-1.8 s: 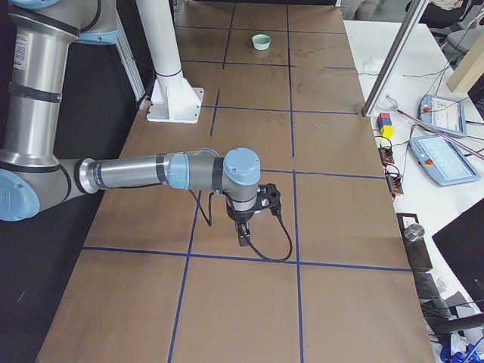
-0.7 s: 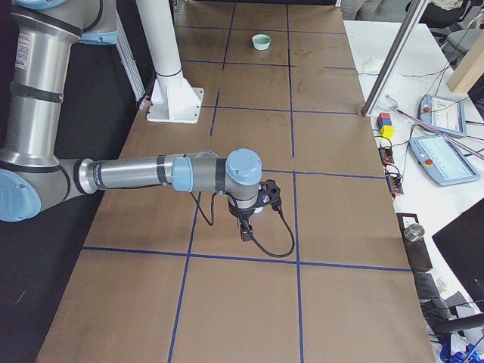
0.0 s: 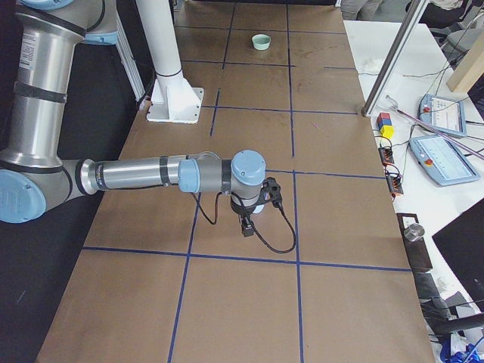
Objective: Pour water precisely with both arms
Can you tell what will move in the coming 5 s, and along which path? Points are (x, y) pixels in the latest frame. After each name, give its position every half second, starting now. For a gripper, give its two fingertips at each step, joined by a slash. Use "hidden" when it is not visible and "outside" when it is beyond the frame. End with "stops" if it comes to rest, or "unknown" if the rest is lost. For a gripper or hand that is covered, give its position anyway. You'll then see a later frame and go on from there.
light green bowl: (261, 42) (261, 42) (261, 42) (261, 42) (261, 42) (262, 42) (262, 43) (263, 51) (261, 71) (258, 91) (256, 101)
robot's left gripper: outside/(255, 2) (263, 12)/(261, 17) (264, 24)/(263, 30) (263, 30)/(262, 36) (263, 35)/(262, 41) (263, 39)/(262, 40) (264, 40)/(263, 40) (265, 48)/(264, 48) (258, 72)/(258, 72) (257, 90)/(257, 90) (256, 99)/(256, 99)

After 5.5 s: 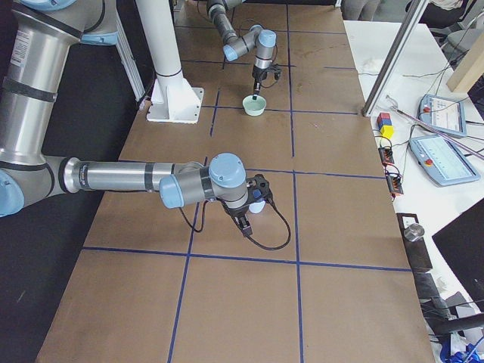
robot's left gripper: (255, 101)/(255, 101) (256, 98)/(256, 102) (257, 89)/(257, 96) (256, 81)/(256, 88) (256, 75)/(257, 81) (256, 70)/(257, 76) (258, 66)/(259, 72) (259, 64)/(261, 70) (260, 63)/(261, 68) stops
robot's right gripper: (236, 208)/(246, 231) (237, 207)/(245, 230) (241, 190)/(246, 213) (239, 181)/(242, 203) (237, 178)/(239, 199) (234, 184)/(237, 203) (234, 190)/(236, 208) (237, 197)/(238, 215) (240, 197)/(241, 215) (244, 193)/(244, 211) (246, 193)/(245, 211)

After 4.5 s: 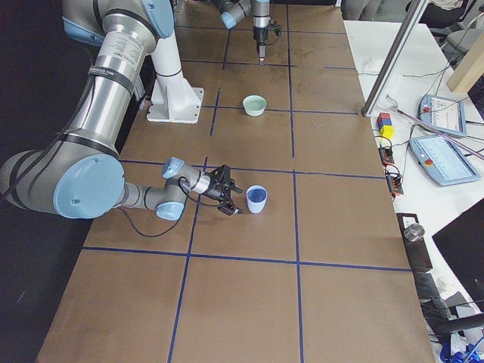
robot's right gripper: (244, 193)/(244, 211) (246, 193)/(246, 211) (246, 195)/(247, 213) (247, 192)/(248, 210) (247, 192)/(248, 210) (247, 192)/(248, 210) (249, 194)/(251, 212) (252, 193)/(254, 211) (253, 191)/(255, 209) stops

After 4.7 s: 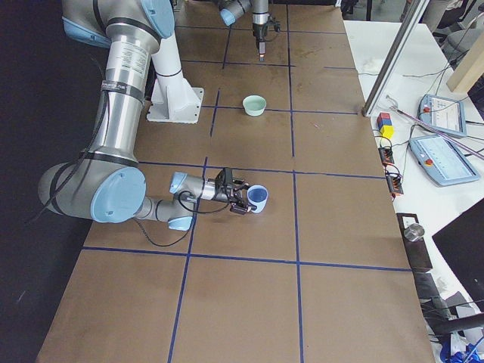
light blue cup: (257, 199) (257, 199) (257, 199) (258, 198) (259, 195) (265, 178) (267, 157) (266, 139) (264, 121) (263, 110) (261, 105)
robot's right gripper: (255, 190)/(257, 208) (256, 190)/(258, 208) (257, 190)/(260, 208) (259, 191)/(262, 208) (262, 189)/(265, 204) (268, 174)/(271, 187) (270, 151)/(274, 162) (271, 131)/(274, 140) (265, 116)/(269, 124) (263, 106)/(267, 110) (261, 104)/(265, 106)

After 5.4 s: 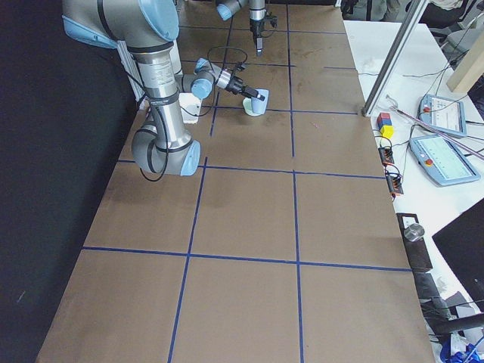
light blue cup: (259, 101) (259, 102) (259, 102) (259, 102) (259, 102) (258, 101) (258, 100) (257, 99) (256, 98) (258, 105) (261, 116)
robot's right gripper: (261, 101)/(265, 101) (260, 105)/(265, 100) (260, 105)/(266, 99) (260, 106)/(266, 99) (259, 107)/(265, 98) (259, 106)/(265, 97) (259, 105)/(265, 96) (258, 101)/(264, 94) (257, 96)/(262, 96) (258, 99)/(261, 106) (264, 112)/(264, 122)

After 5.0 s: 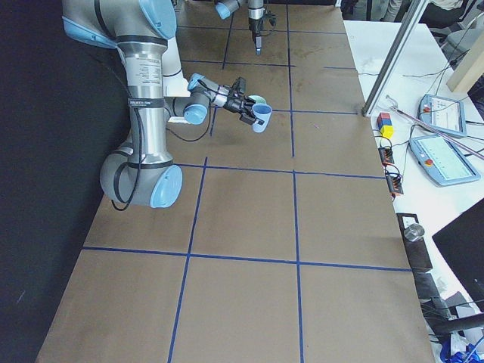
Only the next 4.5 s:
light blue cup: (261, 117) (262, 138) (261, 162) (260, 186) (259, 195) (259, 201) stops
robot's right gripper: (264, 113)/(264, 124) (266, 134)/(264, 147) (266, 160)/(264, 175) (265, 184)/(262, 200) (265, 193)/(262, 210) (264, 195)/(261, 211) stops

